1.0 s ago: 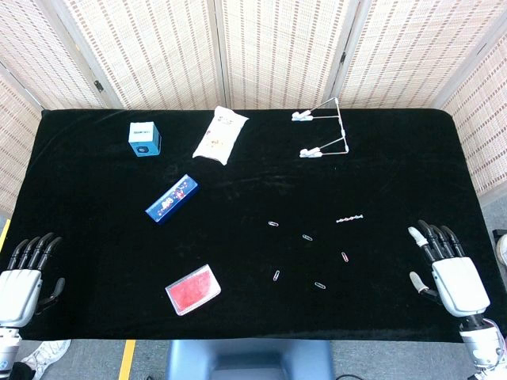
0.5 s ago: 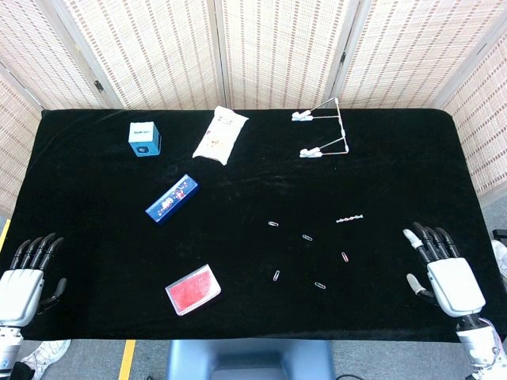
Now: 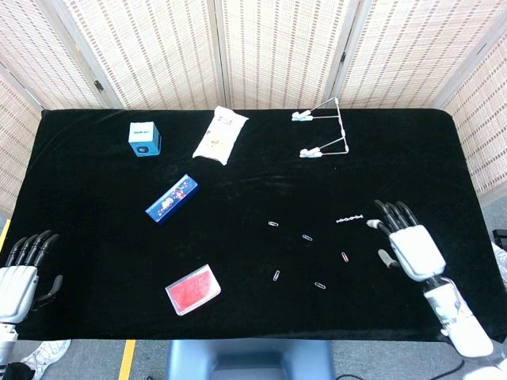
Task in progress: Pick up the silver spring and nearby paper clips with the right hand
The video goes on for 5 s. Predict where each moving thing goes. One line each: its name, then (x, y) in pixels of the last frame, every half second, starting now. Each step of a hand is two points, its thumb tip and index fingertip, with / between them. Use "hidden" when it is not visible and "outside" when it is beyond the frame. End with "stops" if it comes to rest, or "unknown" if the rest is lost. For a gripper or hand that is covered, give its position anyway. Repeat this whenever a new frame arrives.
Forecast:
silver spring: (349, 218) (349, 218) (349, 218) (349, 218) (349, 218) (349, 218) (349, 219) (349, 220) (349, 218) (343, 219) (326, 228)
left robot hand: (60, 276)/(58, 235) (48, 276)/(42, 234) (41, 278)/(34, 235) (39, 278)/(32, 235) (36, 277)/(29, 234) (34, 277)/(26, 234) (34, 276)/(27, 234) (32, 276)/(26, 234) stops
right robot hand: (380, 251)/(368, 222) (356, 233)/(349, 216) (345, 228)/(341, 217) (346, 226)/(342, 215) (342, 226)/(339, 215) (341, 225)/(339, 217) (340, 224)/(340, 218) (340, 224)/(339, 219) (339, 222)/(339, 217) (333, 224)/(333, 218) (317, 235)/(317, 229)

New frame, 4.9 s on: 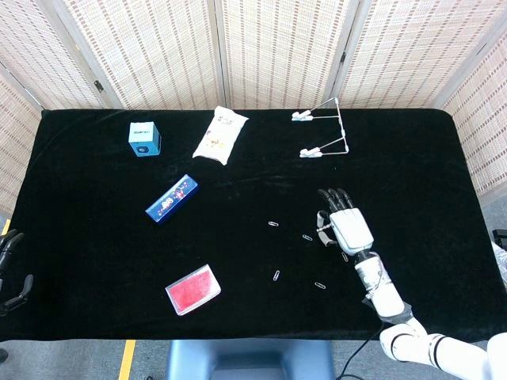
silver spring: (330, 226) (312, 239) (307, 239) (295, 230) (278, 226) (269, 226) (285, 221) (358, 237) (413, 251) (398, 251) (378, 253)
paper clip: (307, 237) (307, 237) (307, 237) hidden hidden hidden hidden hidden hidden hidden (395, 253)
paper clip: (273, 224) (273, 224) (273, 224) (273, 224) (273, 224) hidden hidden hidden hidden hidden (394, 253)
left robot hand: (30, 275)/(23, 234) (28, 275)/(20, 234) (24, 275)/(16, 234) (19, 275)/(10, 233) (11, 276)/(1, 235) (9, 277)/(0, 236) (13, 276)/(3, 234) (24, 279)/(16, 237) (44, 283)/(40, 241) (38, 282)/(32, 241) (36, 283)/(31, 241)
right robot hand: (320, 232)/(320, 226) (304, 246)/(303, 241) (298, 246)/(298, 241) (285, 236)/(285, 230) (269, 232)/(269, 226) (261, 232)/(260, 226) (276, 227)/(276, 222) (348, 242)/(349, 236) (402, 256)/(404, 249) (391, 253)/(390, 241) (391, 256)/(390, 218)

